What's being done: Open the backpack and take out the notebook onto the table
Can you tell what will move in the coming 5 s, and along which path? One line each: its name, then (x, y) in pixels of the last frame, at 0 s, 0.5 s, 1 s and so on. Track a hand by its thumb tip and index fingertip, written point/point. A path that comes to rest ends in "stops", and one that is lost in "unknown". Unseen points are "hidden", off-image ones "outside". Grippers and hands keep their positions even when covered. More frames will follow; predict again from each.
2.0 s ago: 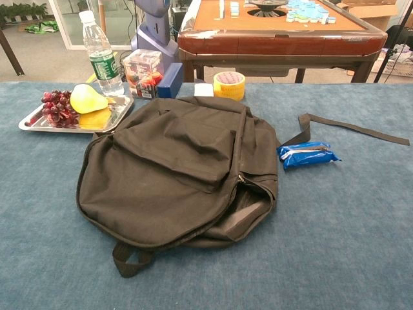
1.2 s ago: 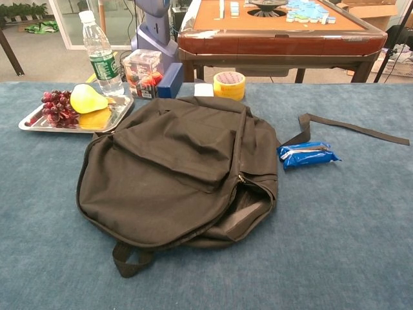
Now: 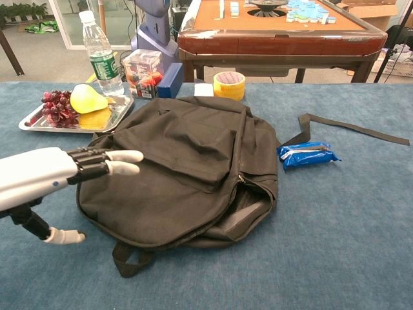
black backpack: (179, 173) (179, 173) (180, 172) (185, 170) (185, 170) (185, 169) (185, 164) (186, 159) (188, 154) (186, 151) (185, 148)
left hand: (85, 236)/(139, 170) (103, 244)/(154, 181) (129, 224)/(165, 170) (150, 212)/(174, 178) (154, 199)/(167, 182) (165, 164)/(172, 153) (186, 115)/(192, 101) (206, 87)/(210, 71) (210, 74)/(212, 58) (205, 67)/(207, 51) (202, 60)/(202, 45)
right hand: outside outside outside outside outside outside outside (383, 238)/(331, 199) (280, 231)/(241, 197) (249, 215)/(218, 184) (232, 222)/(201, 184)

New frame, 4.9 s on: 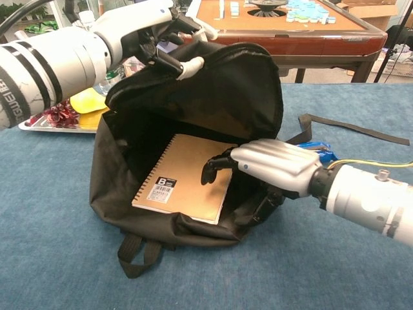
black backpack: (185, 149) (184, 147) (183, 147) (183, 146) (183, 145) (183, 143) (183, 141) (181, 139) (179, 139) (180, 144) (180, 149)
brown spiral notebook: (189, 178) (189, 178) (189, 178) (186, 175) (183, 170) (181, 163) (181, 160) (179, 155) (185, 138) (218, 87) (292, 48)
left hand: (203, 61)/(203, 45) (199, 58)/(199, 43) (195, 56)/(196, 43) (194, 53)/(195, 40) (192, 50)/(193, 37) (191, 46)/(192, 34) (189, 45)/(190, 31) (185, 43)/(185, 30) (177, 42)/(178, 29) (167, 51)/(168, 37) (161, 62)/(163, 49)
right hand: (235, 222)/(203, 183) (222, 224)/(191, 185) (220, 227)/(192, 190) (212, 219)/(183, 184) (202, 208)/(175, 178) (192, 197)/(185, 184) (192, 181)/(187, 172) (183, 164)/(181, 152) (198, 128)/(202, 114) (242, 51)/(278, 53) outside

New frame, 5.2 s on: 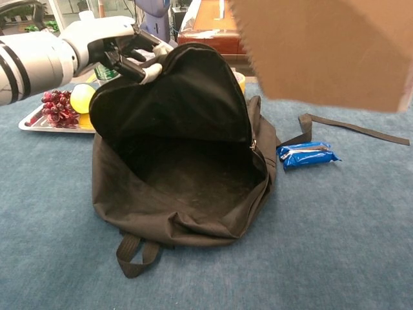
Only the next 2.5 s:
black backpack: (181, 152) (181, 158) (181, 160) (180, 163) (179, 170) (180, 171)
brown spiral notebook: (332, 36) (381, 16) (302, 70) (280, 105) (274, 148) (274, 148)
left hand: (160, 67)/(163, 55) (156, 77)/(159, 66) (156, 81)/(159, 70) (152, 81)/(159, 74) (146, 92)/(165, 80) (92, 98)/(114, 50)
right hand: outside outside (297, 37)/(301, 13) (267, 90)/(249, 18) (303, 52)/(310, 0) (373, 72)/(394, 8)

